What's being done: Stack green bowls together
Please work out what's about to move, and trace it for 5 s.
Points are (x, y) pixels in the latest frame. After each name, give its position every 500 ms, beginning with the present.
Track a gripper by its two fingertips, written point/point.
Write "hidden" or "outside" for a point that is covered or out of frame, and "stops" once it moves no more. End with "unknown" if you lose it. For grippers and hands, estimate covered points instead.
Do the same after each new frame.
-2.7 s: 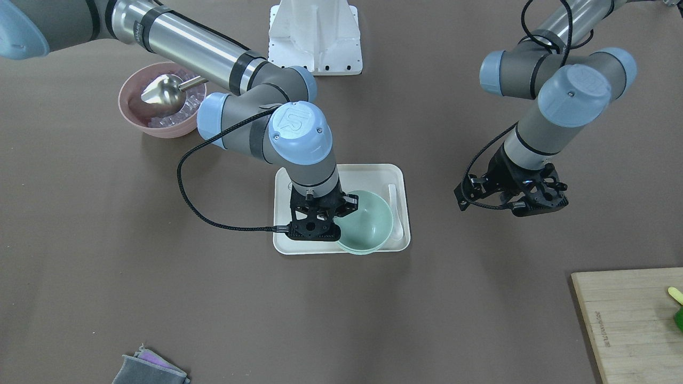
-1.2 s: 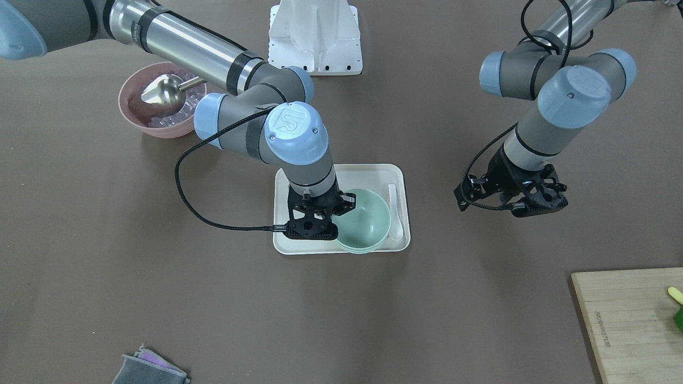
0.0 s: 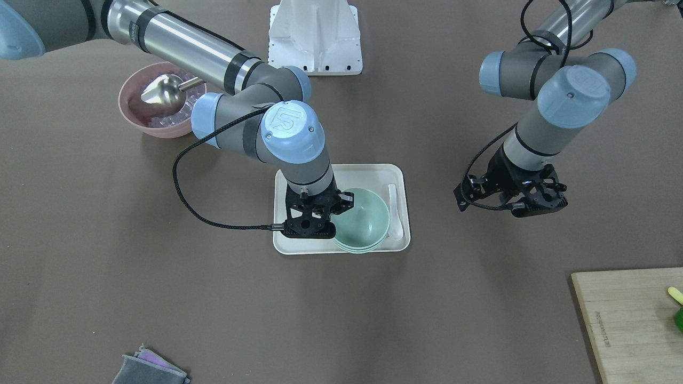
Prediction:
robot's left gripper: (499, 202)/(461, 208) (499, 203)/(462, 208) (499, 203)/(462, 209) (500, 203)/(463, 209) (511, 201)/(472, 206) (570, 200)/(529, 205) (657, 195)/(613, 199) outside/(656, 188) outside/(680, 172) outside outside
robot's right gripper: (327, 216)/(325, 216) (328, 214)/(326, 214) (338, 213)/(317, 214) (335, 206)/(294, 207) (276, 194)/(234, 194) (182, 206)/(136, 208) (57, 214)/(5, 223) outside outside outside outside

